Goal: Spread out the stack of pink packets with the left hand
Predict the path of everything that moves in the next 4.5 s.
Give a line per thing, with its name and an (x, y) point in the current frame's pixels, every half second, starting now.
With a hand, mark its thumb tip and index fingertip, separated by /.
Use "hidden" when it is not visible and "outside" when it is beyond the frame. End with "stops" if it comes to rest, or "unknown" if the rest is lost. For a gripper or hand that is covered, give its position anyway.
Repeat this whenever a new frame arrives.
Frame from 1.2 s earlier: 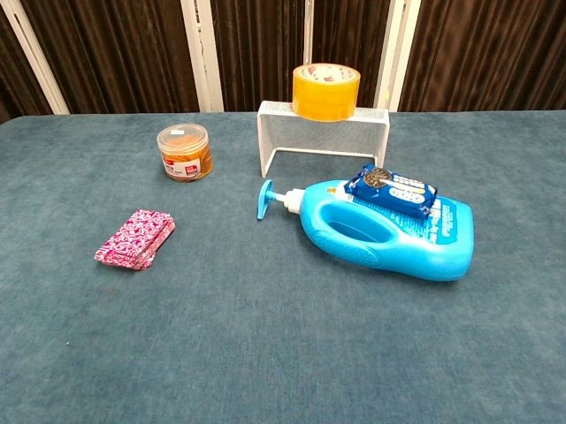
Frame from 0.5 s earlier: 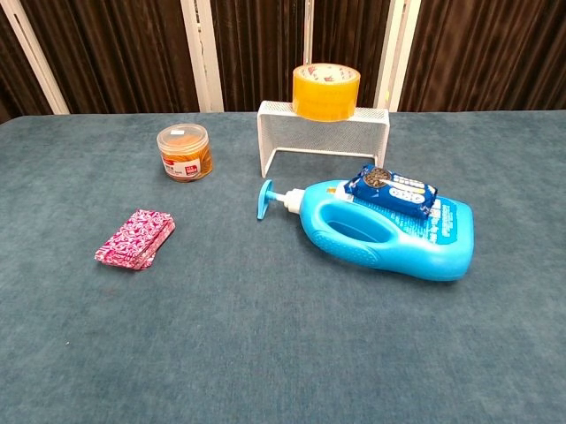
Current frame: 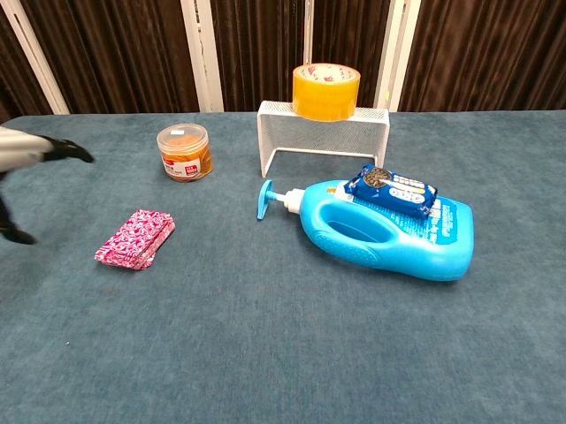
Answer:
pile of pink patterned packets: (135, 237) (135, 237) (138, 236) (138, 229) (165, 246) (187, 262) (188, 264) (198, 257) (141, 249) (64, 295)
pile of pink patterned packets: (136, 240) (136, 240) (138, 240) (140, 233) (168, 250) (189, 266) (191, 268) (195, 269) stops
left robot hand: (32, 240)/(91, 160) (105, 269)/(161, 198) (119, 265)/(164, 205) (120, 256)/(164, 201) (145, 275)/(192, 219) (165, 294)/(217, 232) (162, 294)/(211, 235) (172, 282)/(216, 228) (111, 276)/(169, 214) (27, 326)/(98, 259)

